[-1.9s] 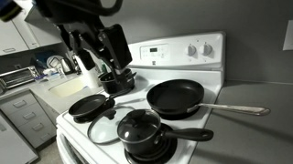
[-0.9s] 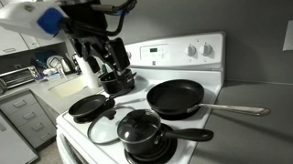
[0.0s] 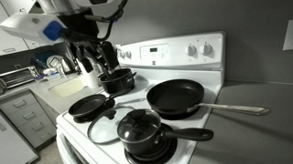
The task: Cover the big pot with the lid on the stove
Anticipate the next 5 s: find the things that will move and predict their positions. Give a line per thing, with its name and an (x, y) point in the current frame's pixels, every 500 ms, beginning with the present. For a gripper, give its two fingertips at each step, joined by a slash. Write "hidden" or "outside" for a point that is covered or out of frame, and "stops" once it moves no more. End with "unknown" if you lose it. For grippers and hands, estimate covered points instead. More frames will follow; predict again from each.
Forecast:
gripper: (113, 78)/(92, 71) (108, 80)/(91, 73) (106, 82)/(92, 75) (85, 96)/(84, 88) (82, 101)/(84, 91) (98, 113)/(99, 100) (104, 116)/(104, 105) (108, 120)/(108, 109) (108, 121)/(111, 109) (104, 123)/(112, 110) (105, 128)/(114, 115)

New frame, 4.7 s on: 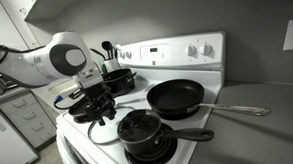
gripper: (104, 124)/(112, 111) (106, 128)/(114, 115) (108, 123)/(116, 110) (109, 119)/(116, 105) (108, 123)/(115, 109) (109, 123)/(115, 109) (109, 123)/(114, 112) (111, 120)/(114, 115) (111, 120)/(114, 115) (109, 118)/(109, 113) (108, 113)/(107, 109)

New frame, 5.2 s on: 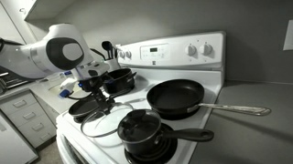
large glass lid with black knob: (107, 119) (105, 120) (104, 116) (103, 115) (103, 116) (112, 114) (112, 105) (112, 97) (118, 84) (120, 83) (120, 82)
gripper: (108, 113)/(106, 109) (107, 114)/(104, 111) (106, 109)/(101, 107) (105, 108)/(101, 107) (105, 109)/(101, 107) (114, 108)/(110, 106) (113, 98)/(109, 97) (113, 89)/(108, 89) (120, 77)/(114, 78) stops

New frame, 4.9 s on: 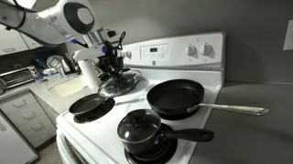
large glass lid with black knob: (120, 83) (124, 77) (124, 73) (122, 72) (120, 71) (117, 69) (114, 67) (112, 70) (114, 72) (115, 73) (116, 74)
gripper: (122, 77)/(116, 78) (126, 70)/(120, 71) (128, 67)/(122, 69) (124, 66)/(119, 67) (122, 66)/(117, 68) (119, 64)/(114, 66) (115, 62)/(110, 64) (114, 64)/(109, 66) (116, 66)/(111, 67) (118, 67)/(113, 69) (118, 68)/(113, 69)

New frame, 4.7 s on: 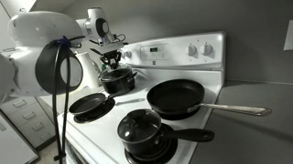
gripper: (118, 67)/(113, 69) (118, 68)/(113, 70) (119, 70)/(114, 72) (118, 71)/(113, 72) (118, 71)/(113, 72) (118, 71)/(113, 72) (119, 71)/(113, 72) (121, 69)/(110, 73) (121, 66)/(109, 70) (119, 58)/(106, 63) (115, 53)/(102, 58)

